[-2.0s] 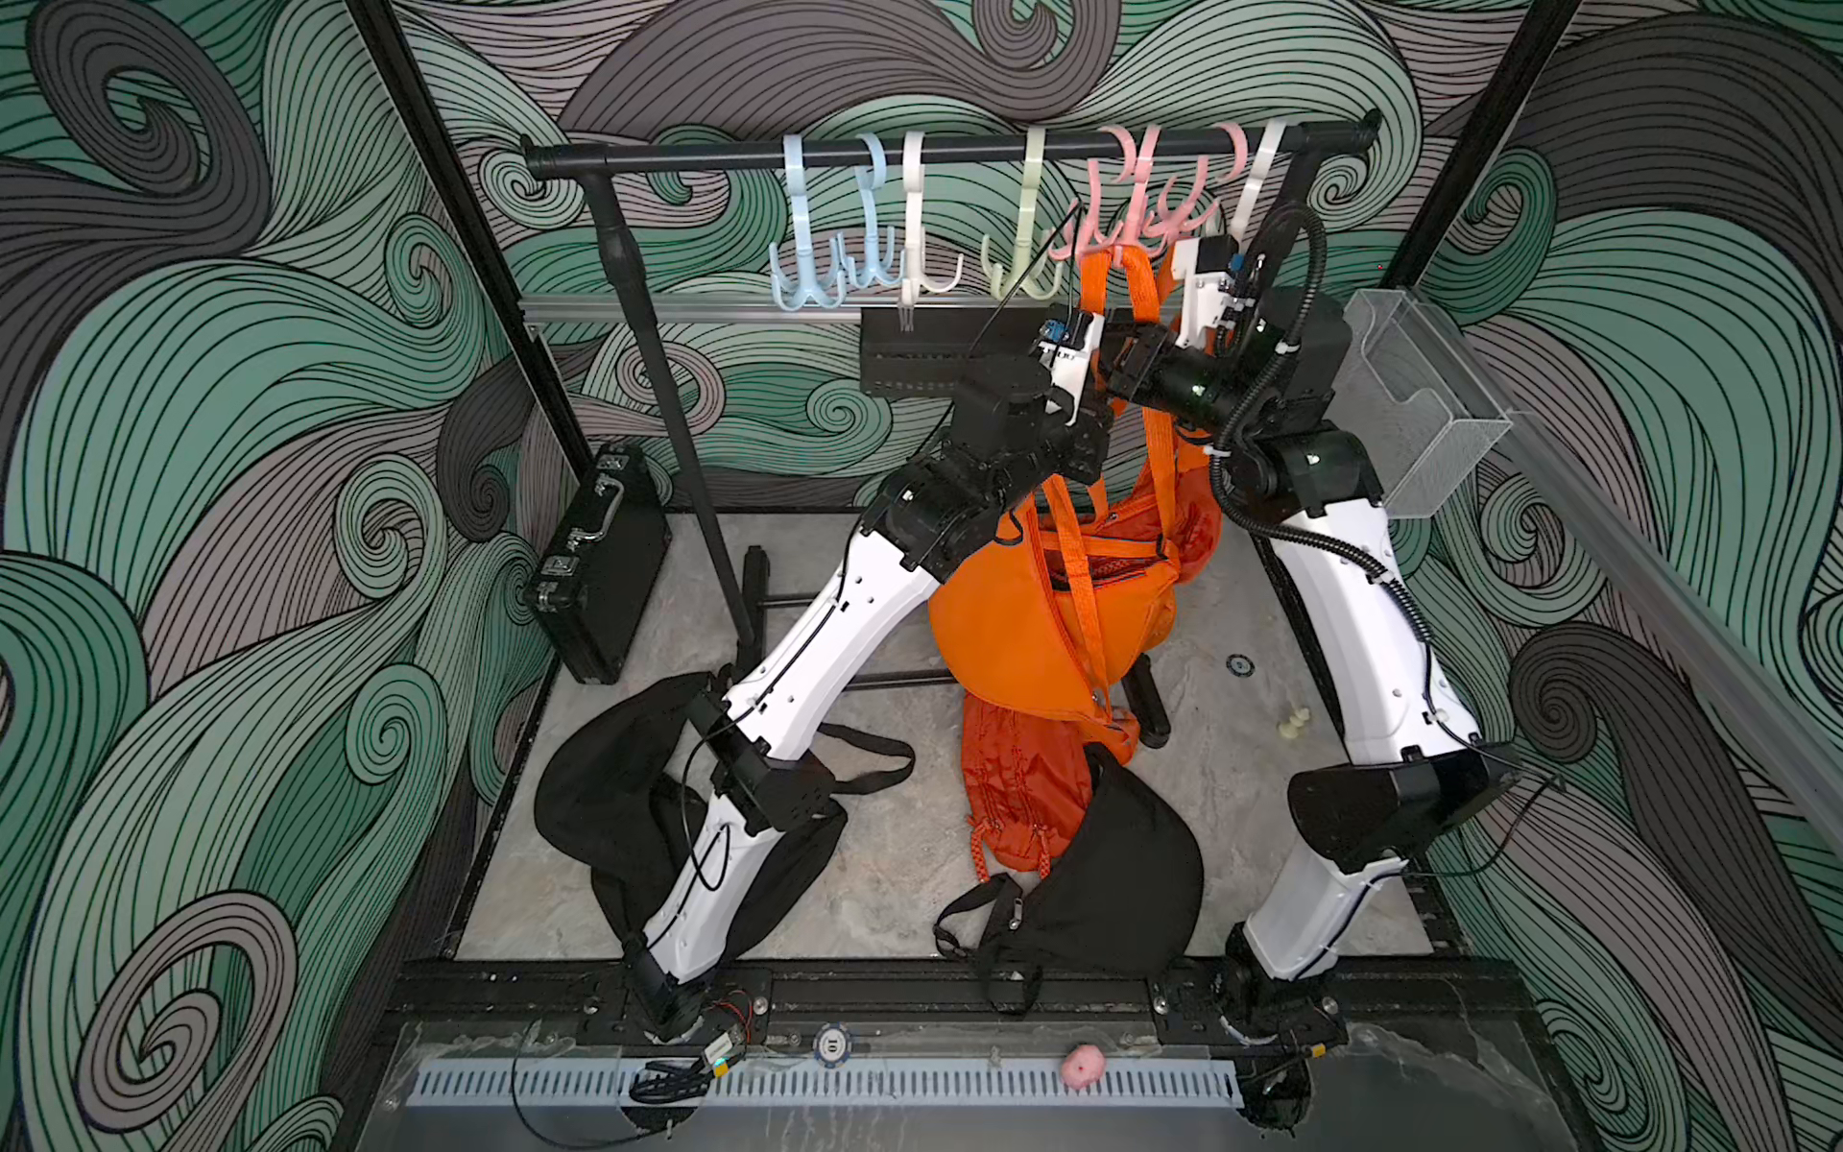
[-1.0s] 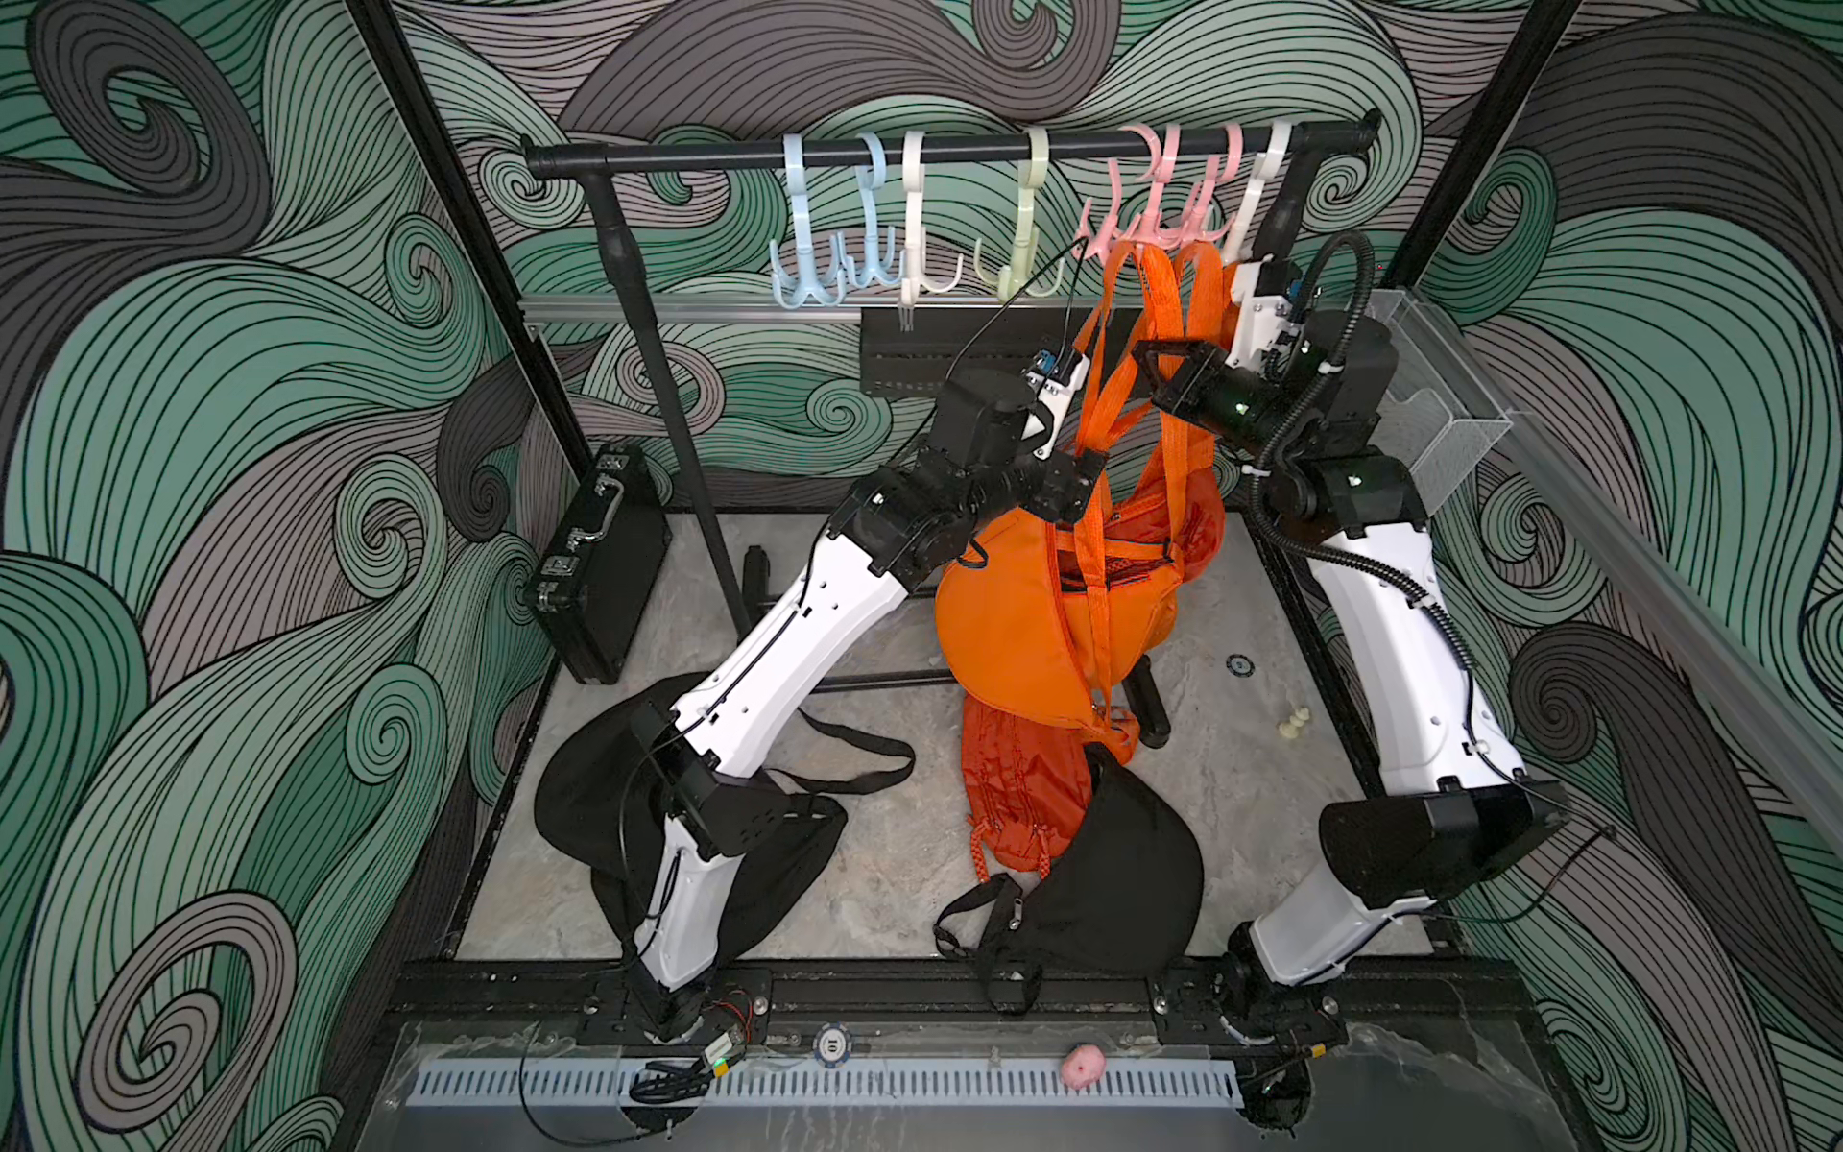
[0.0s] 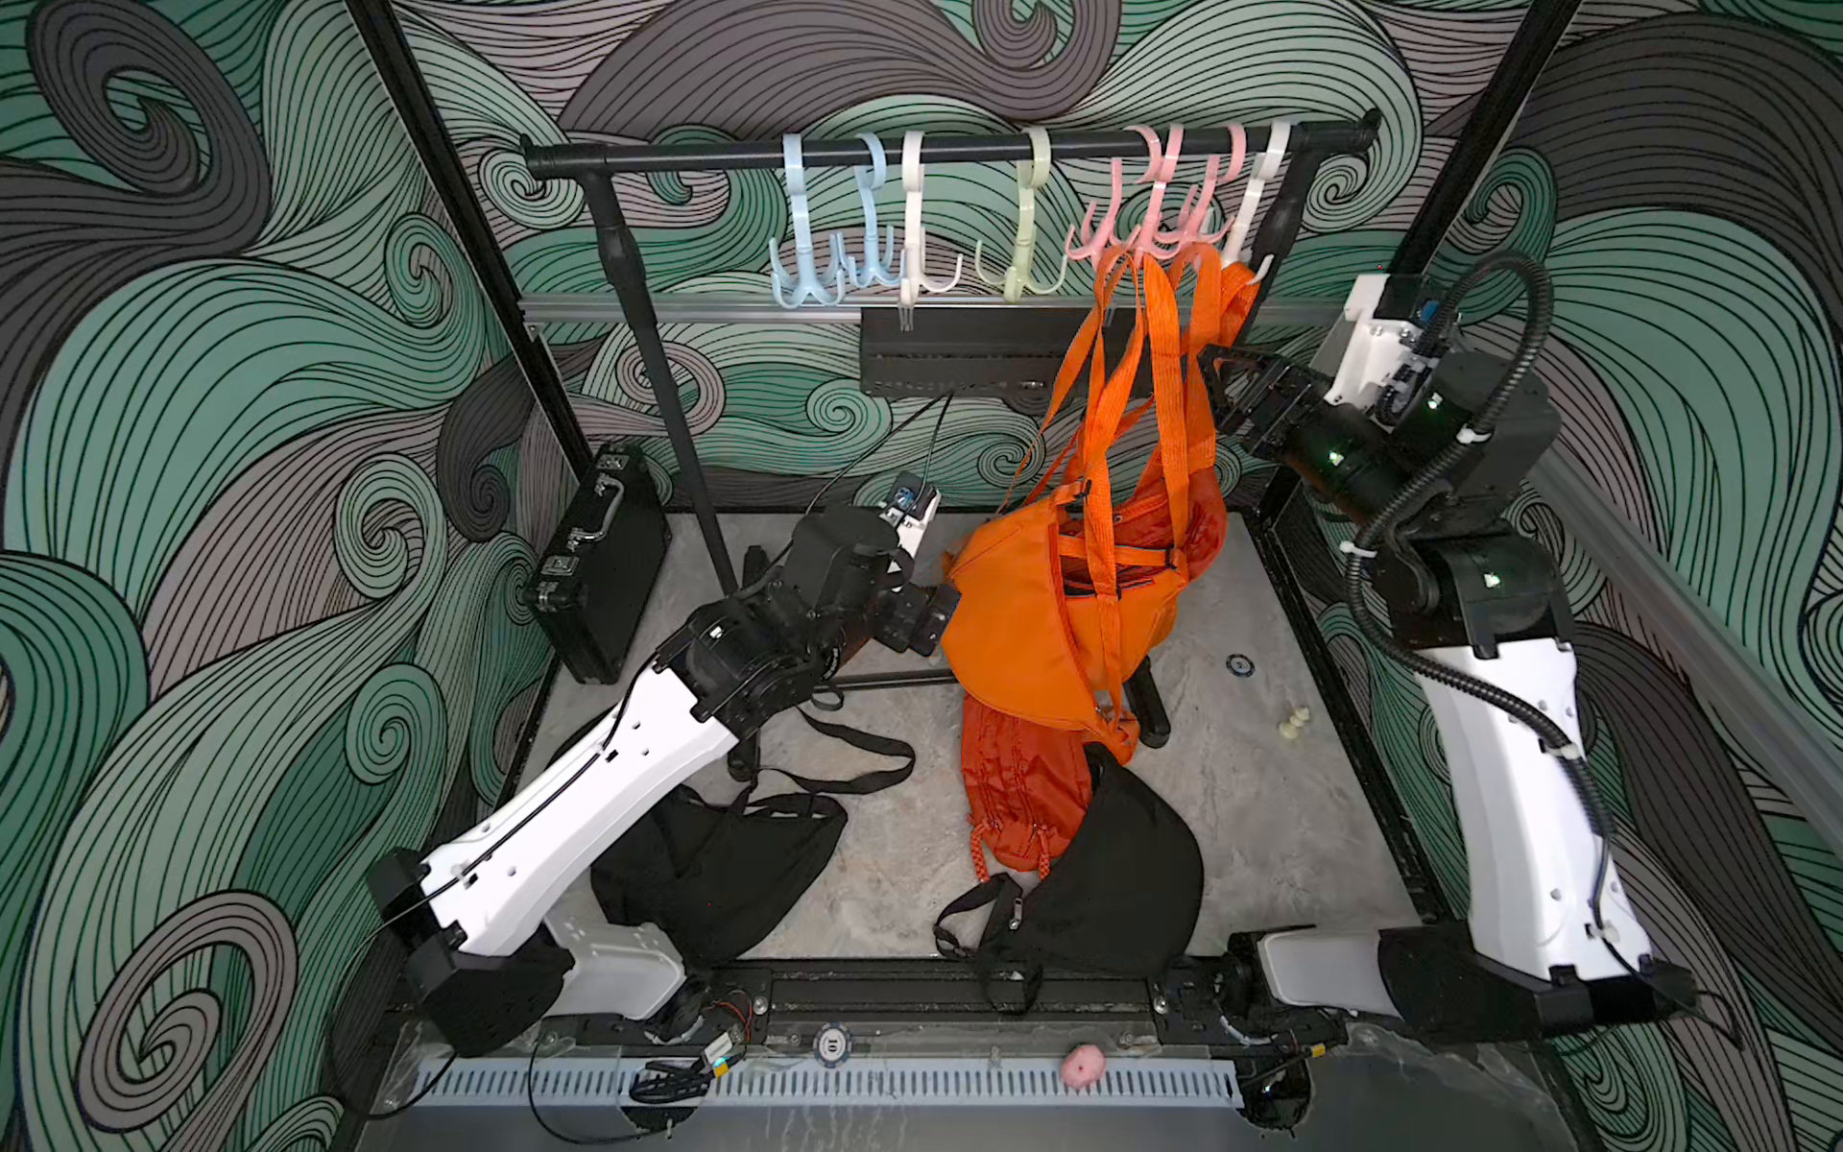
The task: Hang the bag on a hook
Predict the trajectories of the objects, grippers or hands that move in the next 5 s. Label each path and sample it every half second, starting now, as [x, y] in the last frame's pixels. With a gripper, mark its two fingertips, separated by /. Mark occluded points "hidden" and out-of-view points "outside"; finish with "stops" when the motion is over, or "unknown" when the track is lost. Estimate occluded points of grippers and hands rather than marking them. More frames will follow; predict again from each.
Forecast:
orange crescent bag: [1048, 593] [1048, 593] [1046, 596] [1028, 602] [999, 582] stops
red-orange waist bag: [1028, 780] [1028, 780] [1019, 783] [948, 794] [878, 791] [921, 791] [962, 809] [1003, 826] [1025, 832] [1026, 829] [997, 816]
black crescent bag: [1097, 884] [1097, 884] [1096, 885] [1076, 894] [1034, 902] [1030, 899] [1028, 900] [1026, 901] [1025, 901] [1025, 902] [1009, 908]
left gripper: [919, 579]/[965, 596] [845, 649]/[892, 663] [818, 649]/[874, 662] [766, 625]/[844, 643] [720, 611]/[815, 631] [709, 612]/[806, 628] [686, 616]/[785, 621] [663, 620]/[765, 614] [624, 631]/[736, 614] [613, 633]/[728, 616] [666, 623]/[767, 612]
right gripper: [1204, 351]/[1207, 389] [1090, 623]/[1106, 711] [982, 704]/[996, 793] [885, 734]/[908, 804] [880, 742]/[888, 804] [909, 743]/[905, 799] [875, 718]/[864, 770] [842, 693]/[823, 741] [806, 673]/[794, 723] [773, 695]/[790, 723] [879, 701]/[888, 712]

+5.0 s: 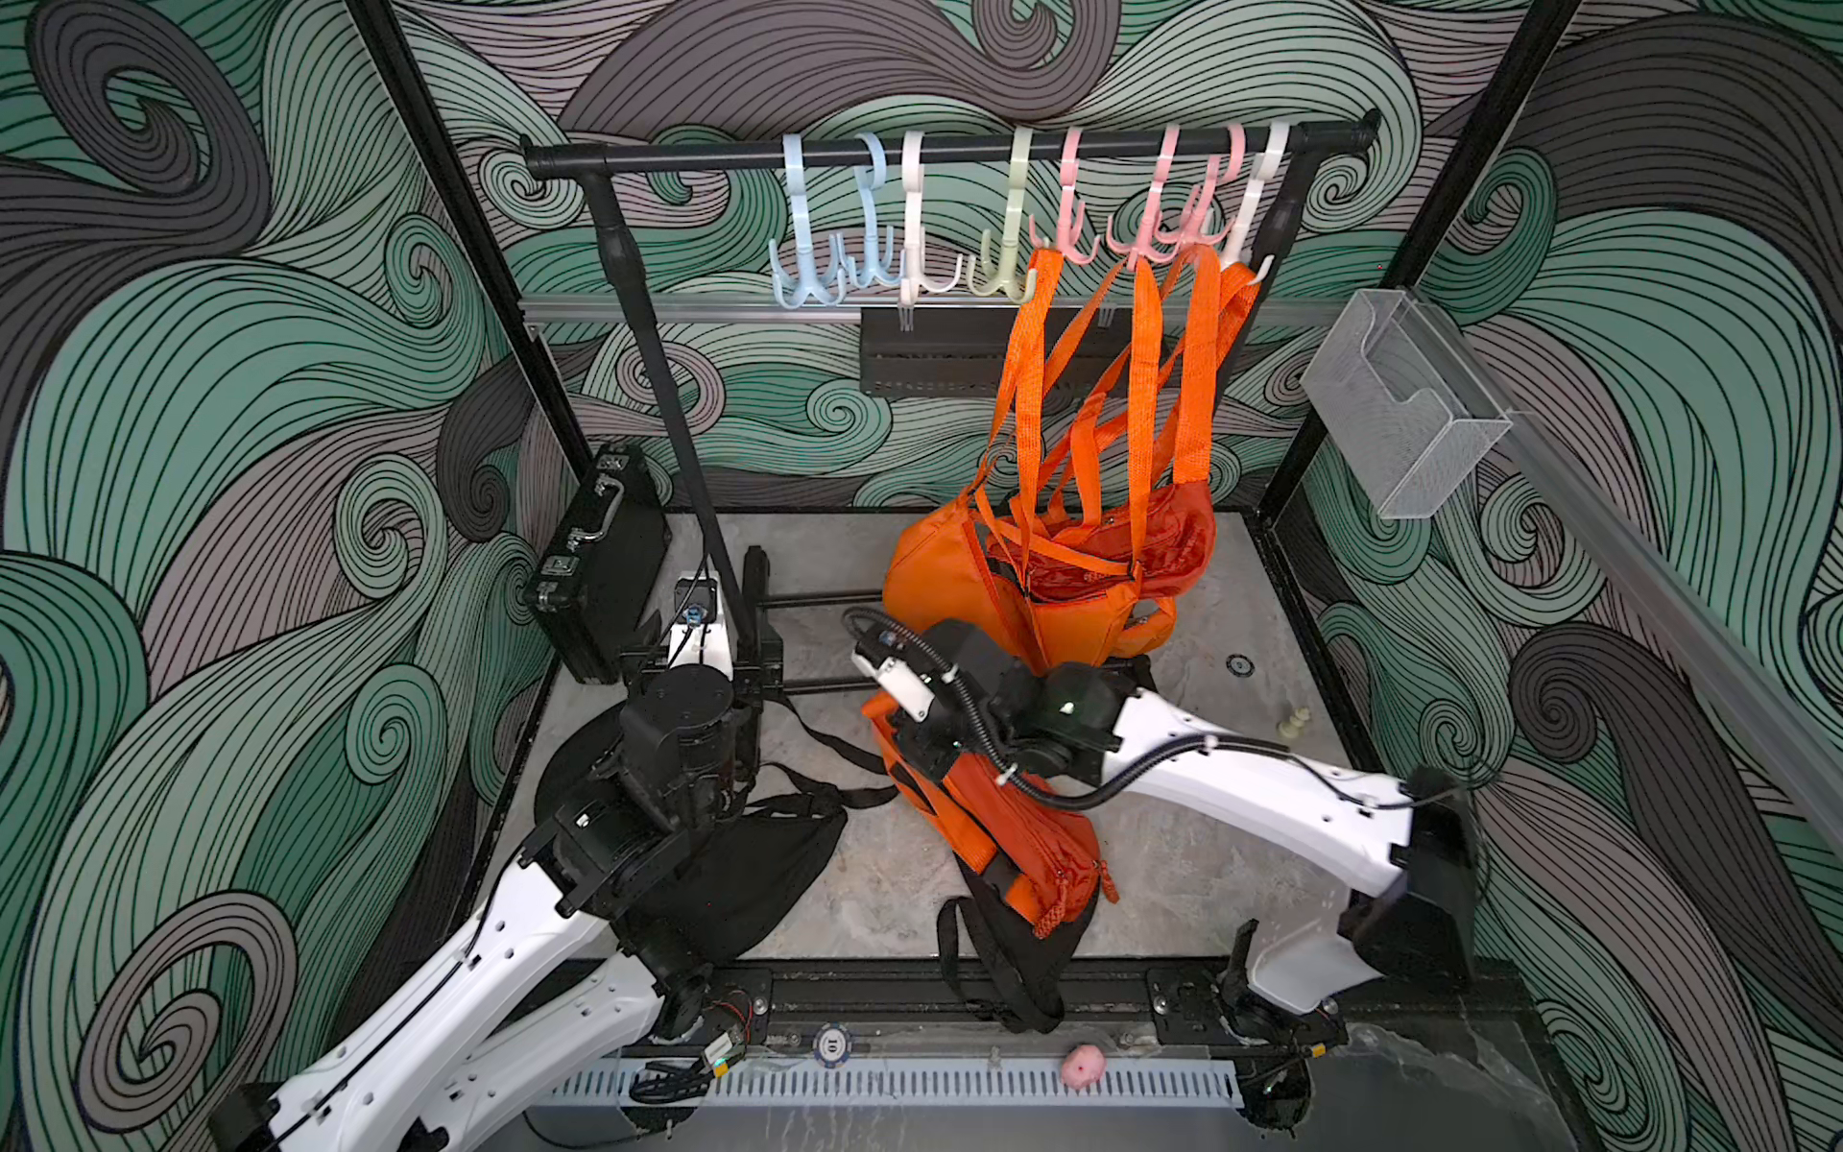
red-orange waist bag: [999, 824] [975, 747] [974, 727] [1001, 721] [992, 706] [916, 712] [917, 691] [910, 680] [904, 677] [936, 646] [1023, 571]
black crescent bag: [1017, 916] [944, 839] [935, 826] stops
left gripper: [651, 619]/[757, 608] [813, 662]/[865, 654] [887, 677]/[927, 678] [908, 661]/[925, 671] [894, 661]/[903, 670] [885, 623]/[894, 630] [884, 567]/[893, 573] [879, 541]/[888, 547] [879, 529]/[888, 535] [901, 510]/[909, 516] [930, 438]/[939, 444]
right gripper: [872, 708]/[881, 720] [946, 631]/[951, 643] [978, 612]/[982, 623] [1015, 624]/[1018, 633] [1029, 632]/[1032, 641] [985, 594]/[988, 603] [911, 598]/[914, 607] [869, 589]/[872, 597] [857, 572]/[860, 581] [965, 512]/[968, 521] [1001, 389]/[1004, 398]

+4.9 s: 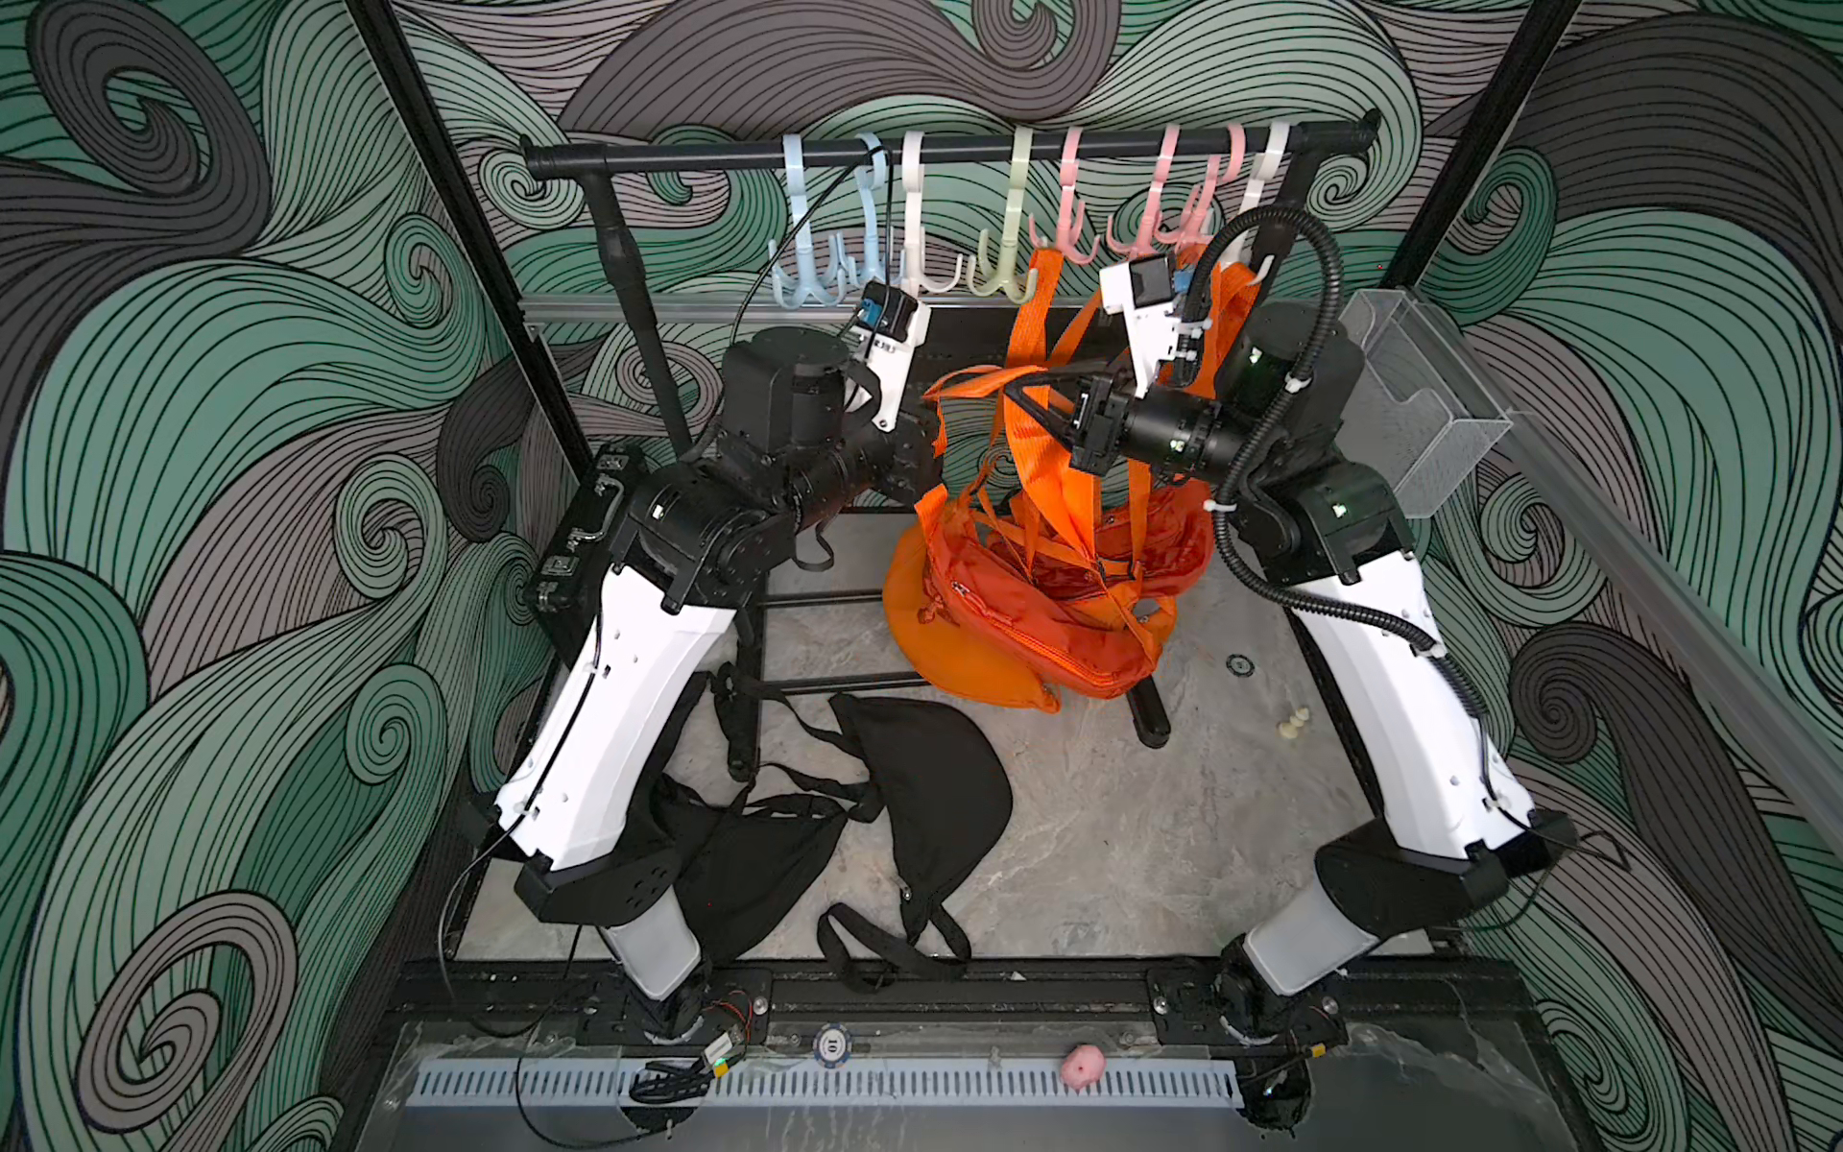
red-orange waist bag: [1031, 570] [992, 574] [952, 578] [945, 582] [945, 587] [970, 560] [1002, 525] [1008, 514] stops
left gripper: [933, 441]/[942, 446] [919, 428]/[927, 433] [904, 414]/[913, 420] [899, 413]/[908, 419] [896, 414]/[905, 420] [900, 410]/[909, 416] [906, 404]/[915, 410] [916, 399]/[925, 404] stops
right gripper: [1002, 383]/[1005, 392] [997, 414]/[1001, 426] [992, 446]/[997, 460] [948, 491]/[954, 505] [895, 540]/[900, 552] [950, 448]/[953, 461] [1032, 319]/[1032, 336] [1069, 273]/[1062, 290] [1079, 259]/[1068, 276] [1082, 249]/[1068, 267] [1076, 264]/[1064, 281]

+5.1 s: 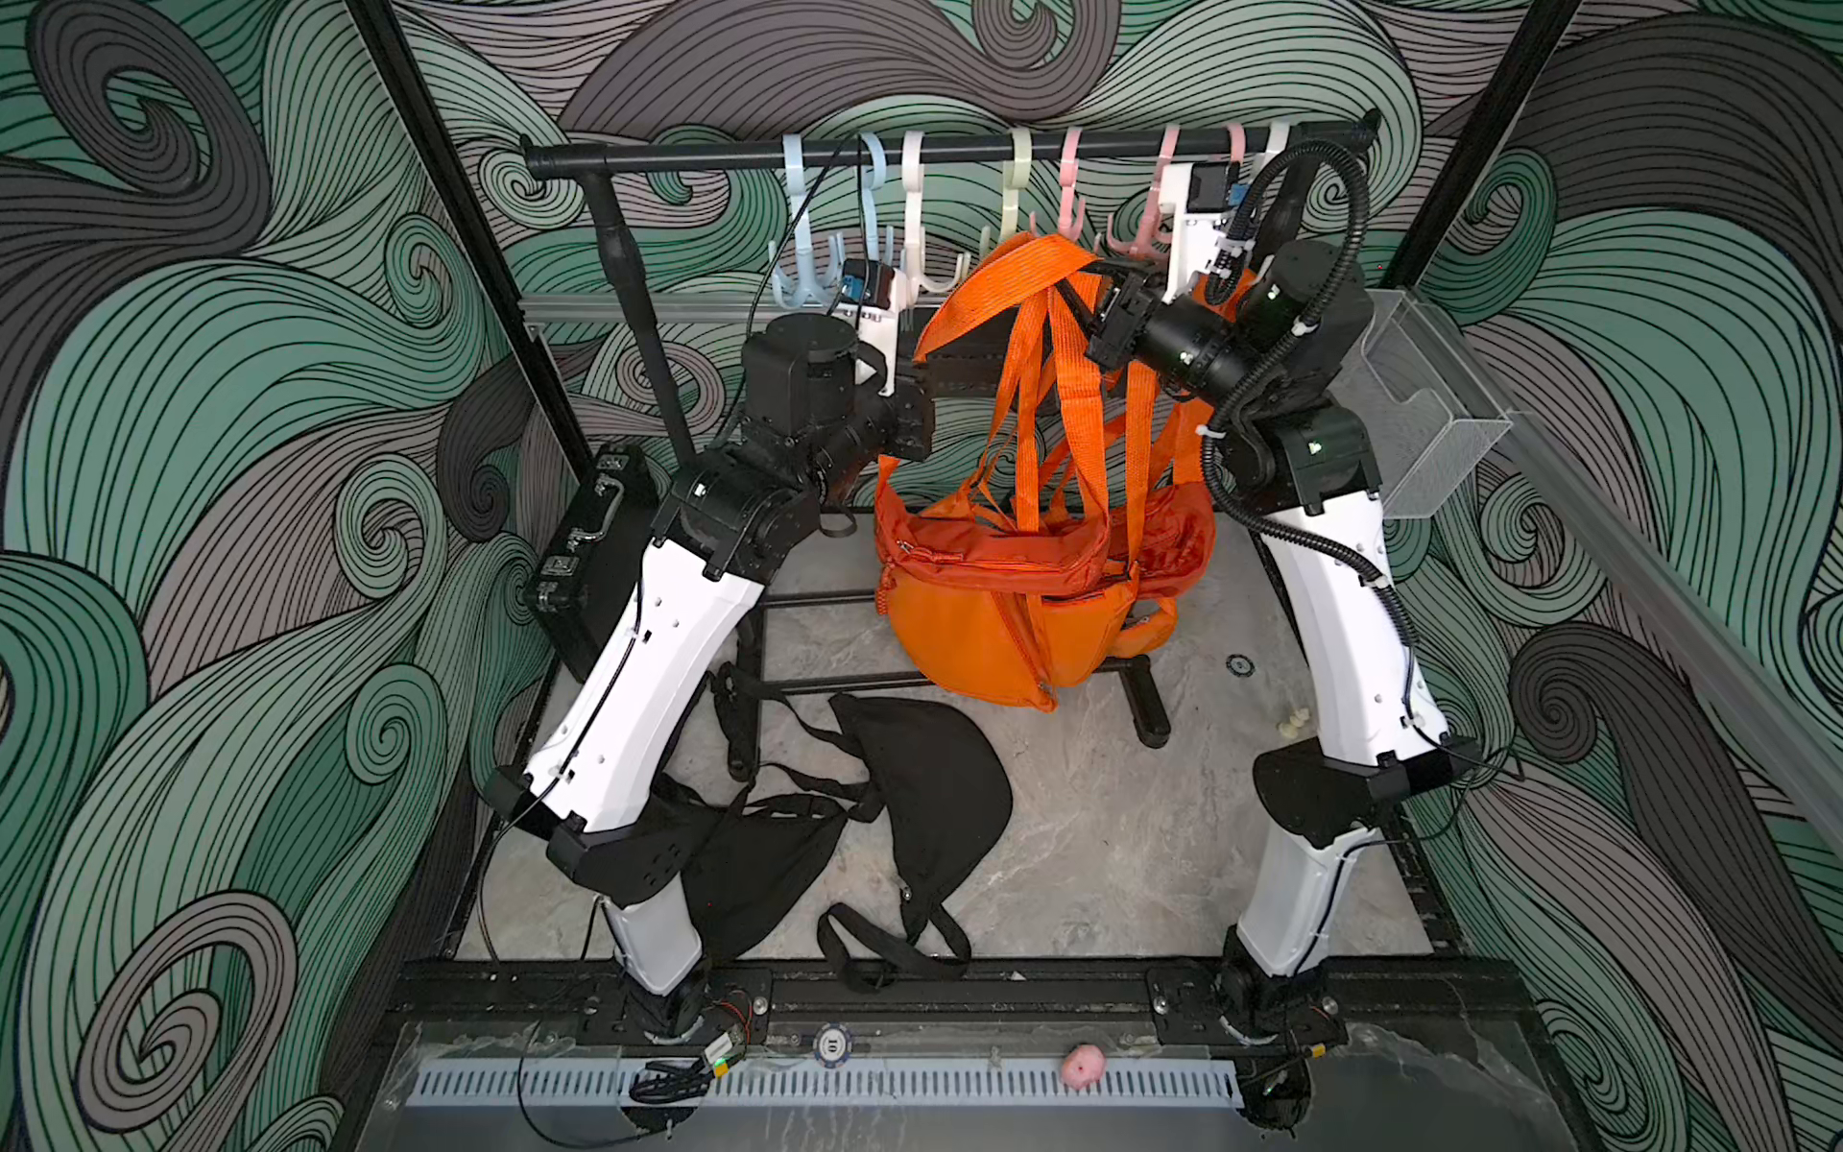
red-orange waist bag: [1002, 510] [1002, 518] [1002, 526] [1004, 531] [1009, 532] [1022, 536] [1077, 530] [1068, 539] [1054, 542] [1040, 544] [1034, 544]
left gripper: [921, 397]/[930, 403] [936, 423]/[945, 429] [949, 443]/[957, 449] [957, 453]/[970, 461] [958, 448]/[983, 461] [927, 469]/[956, 481] [832, 562]/[875, 553] [786, 611]/[832, 608] [721, 621]/[790, 616] [653, 624]/[751, 614] [623, 630]/[731, 613]
right gripper: [1074, 268]/[1063, 285] [1022, 323]/[1022, 334] [1017, 348]/[1017, 357] [1029, 367]/[1029, 378] [1067, 379]/[1067, 394] [1129, 400]/[1126, 418] [1221, 403]/[1215, 420] [1212, 400]/[1207, 423] [1122, 500]/[1127, 541] [955, 736]/[963, 777] [809, 855]/[840, 893]

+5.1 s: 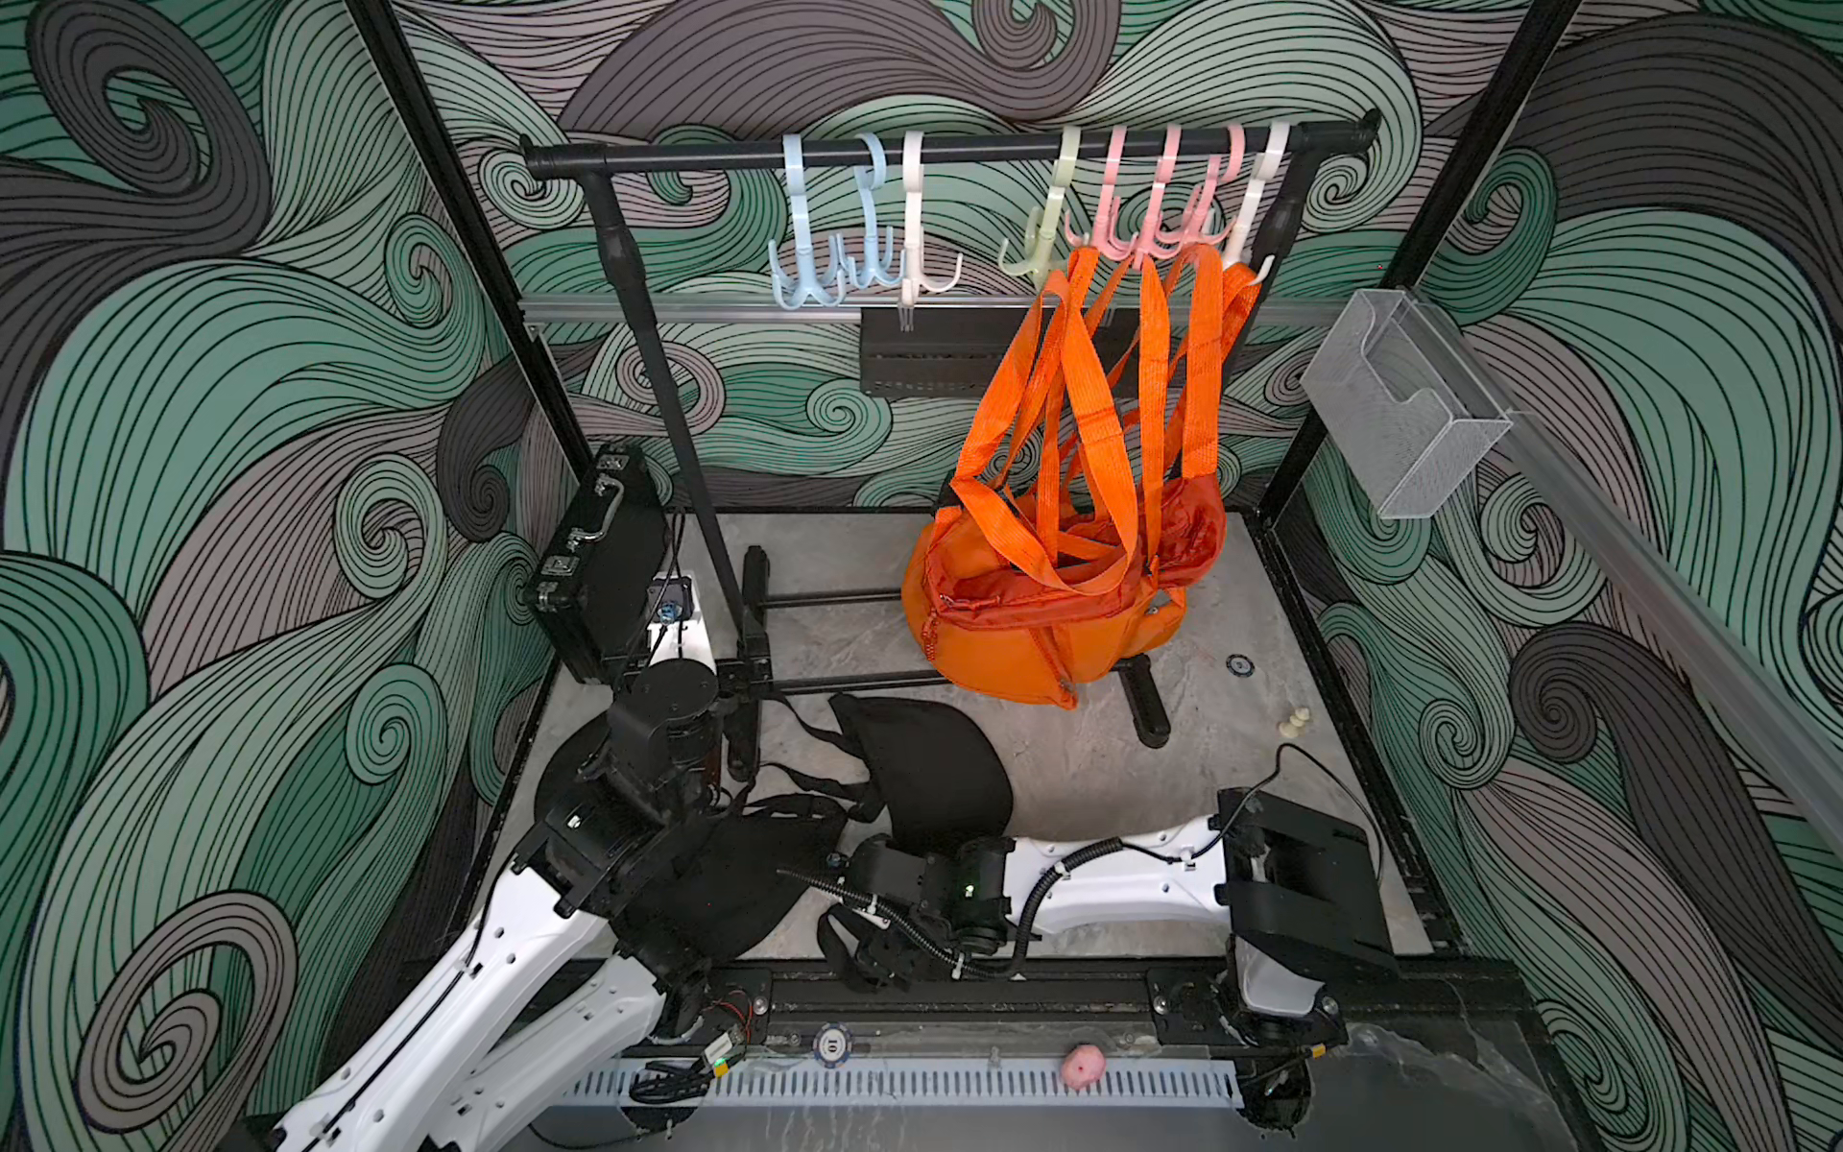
black crescent bag: [930, 806] [930, 792] [932, 761] [933, 734] [919, 722] [895, 683] [869, 637] [843, 591] [838, 574] [850, 570] [871, 570]
left gripper: [619, 631]/[729, 613] [619, 631]/[729, 613] [792, 621]/[853, 690] [891, 635]/[924, 699] [889, 619]/[901, 637] [877, 540]/[886, 548] [868, 448]/[877, 454] [860, 355]/[868, 361] [862, 339]/[871, 345] [875, 344]/[884, 349] [895, 350]/[903, 356]
right gripper: [780, 873]/[818, 910] [795, 832]/[803, 844] [886, 693]/[892, 705] [913, 635]/[919, 647] [939, 598]/[945, 609] [945, 506]/[950, 517] [945, 400]/[949, 412] [945, 295]/[948, 306] stops

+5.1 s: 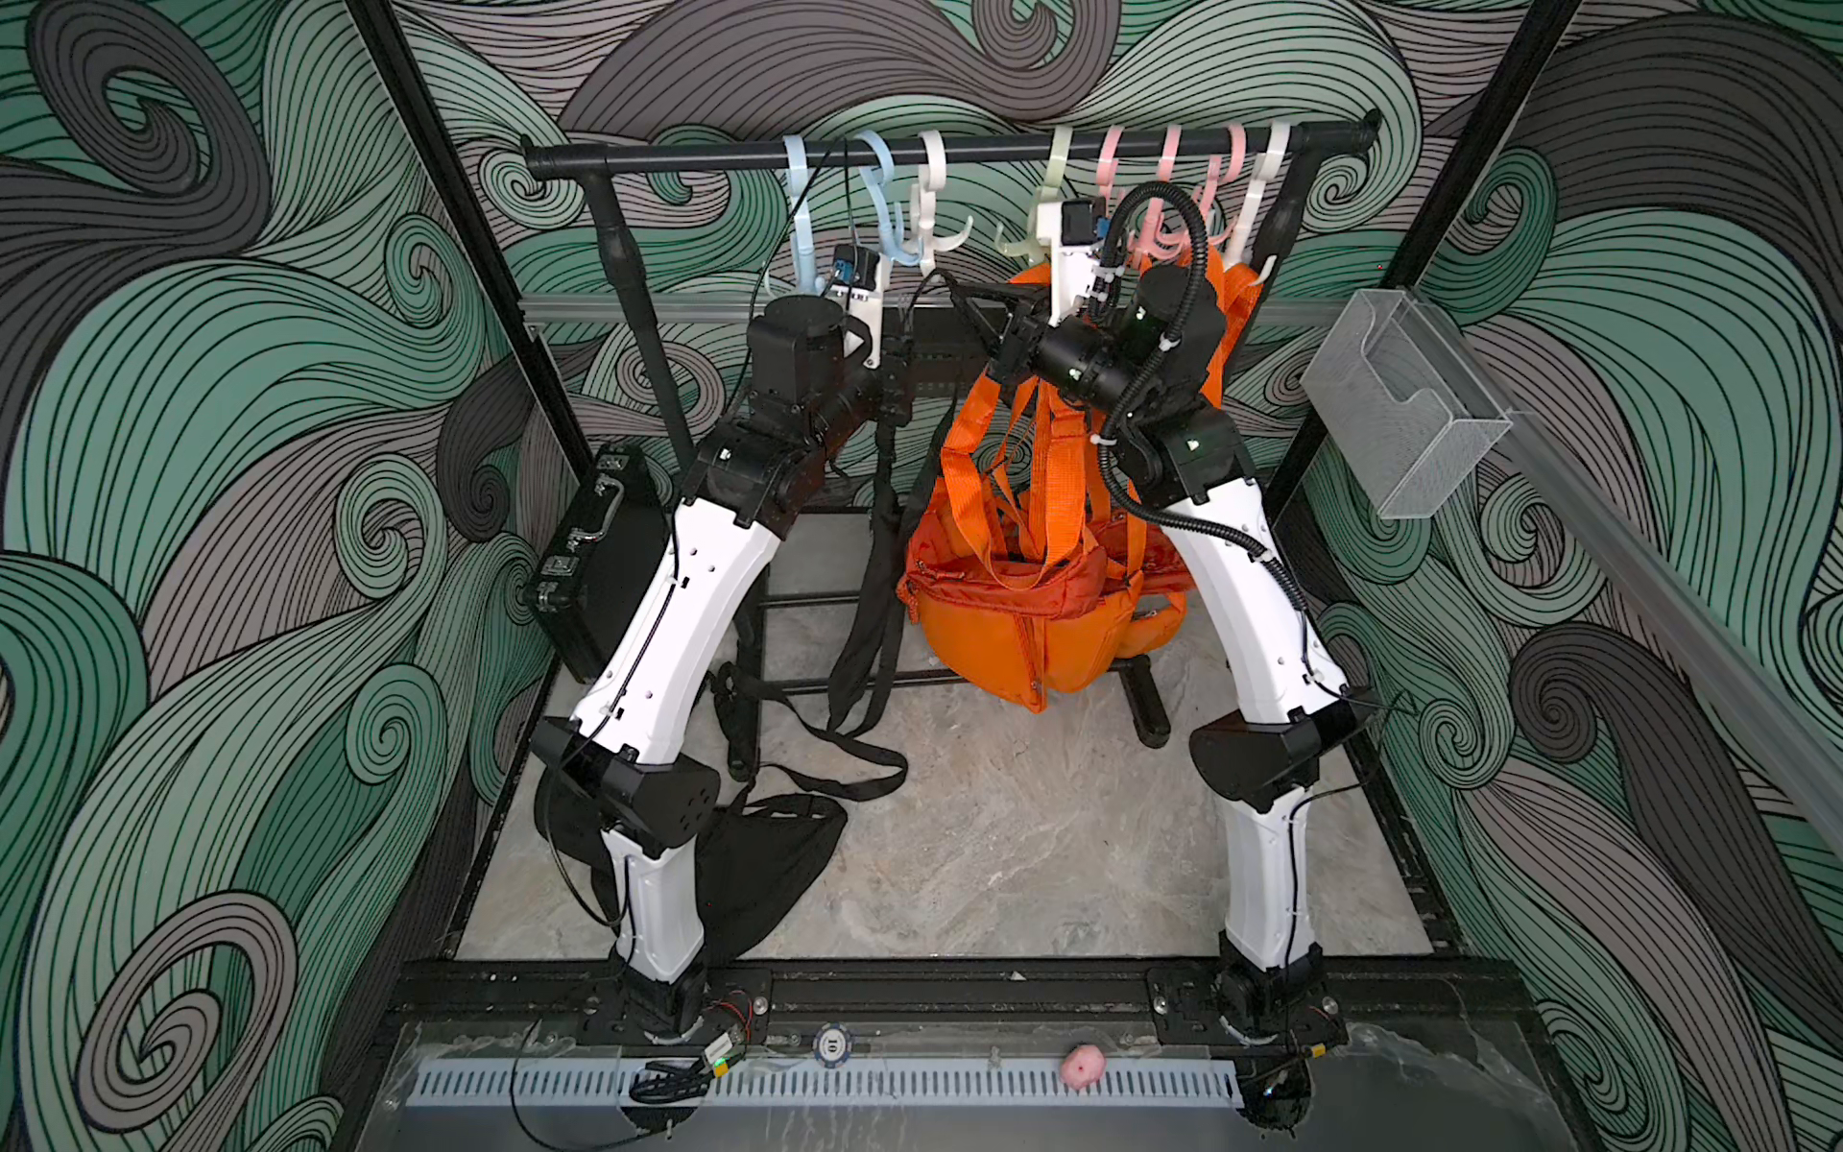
black crescent bag: [875, 570] [901, 566] [912, 563] [921, 560] [922, 550] stops
left gripper: [898, 351]/[907, 357] [930, 382]/[939, 389] [943, 425]/[961, 436] [921, 475]/[955, 484] [816, 559]/[871, 550] [592, 641]/[707, 616] [559, 654]/[686, 614] [556, 654]/[682, 611] [558, 654]/[685, 611] [642, 654]/[744, 635] [746, 654]/[817, 666]
right gripper: [950, 282]/[953, 294] [1002, 280]/[1005, 291] [1038, 281]/[1040, 294] [1053, 286]/[1058, 304] [1022, 372]/[1036, 403] [884, 665]/[904, 701] [829, 698]/[837, 732] [789, 660]/[786, 700] [791, 660]/[749, 681] [801, 657]/[768, 673] [812, 654]/[802, 669]

